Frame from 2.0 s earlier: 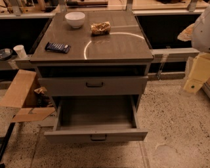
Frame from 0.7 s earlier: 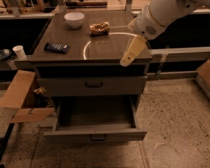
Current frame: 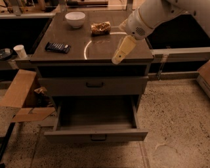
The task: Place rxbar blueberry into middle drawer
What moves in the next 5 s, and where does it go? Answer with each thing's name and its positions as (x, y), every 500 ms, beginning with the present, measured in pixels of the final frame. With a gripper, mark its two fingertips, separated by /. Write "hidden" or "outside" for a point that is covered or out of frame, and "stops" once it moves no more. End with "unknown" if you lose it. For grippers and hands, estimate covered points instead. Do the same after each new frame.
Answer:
robot gripper with yellow fingers: (115, 62)/(119, 27) (100, 55)/(106, 26) (91, 52)/(97, 26) (84, 51)/(92, 27) (75, 49)/(85, 26) (66, 47)/(78, 25) (62, 47)/(73, 27) (58, 49)/(69, 31) (54, 52)/(66, 34) (53, 53)/(64, 36) (54, 51)/(59, 41)

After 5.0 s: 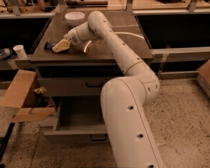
dark blue rxbar blueberry bar: (57, 47) (57, 45) (59, 39) (60, 35) (58, 40) (55, 45) (51, 53) (51, 76) (51, 85) (62, 97) (75, 112)
robot gripper with yellow fingers: (54, 51)/(59, 41) (55, 48)/(57, 42) (57, 41)/(59, 35) (58, 38)/(61, 32) (56, 43)/(59, 36) (53, 48)/(57, 40) (50, 57)/(53, 47) (50, 81)/(54, 71) (49, 89)/(54, 79) (60, 100)/(65, 92) (73, 115)/(78, 108)

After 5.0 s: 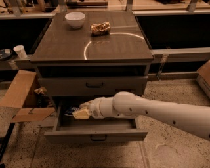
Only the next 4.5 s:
dark blue rxbar blueberry bar: (75, 112) (83, 115) (89, 118) (94, 122) (96, 122) (98, 121) (99, 119) (100, 119) (100, 119) (103, 123)
robot gripper with yellow fingers: (73, 115)/(78, 108) (82, 118)/(86, 112) (88, 121)/(92, 115) (93, 124)/(96, 119) (95, 124)/(98, 119) (96, 122)/(99, 118) (97, 121)/(100, 116) (98, 120)/(101, 116) (98, 120)/(101, 116) (99, 120)/(103, 114)

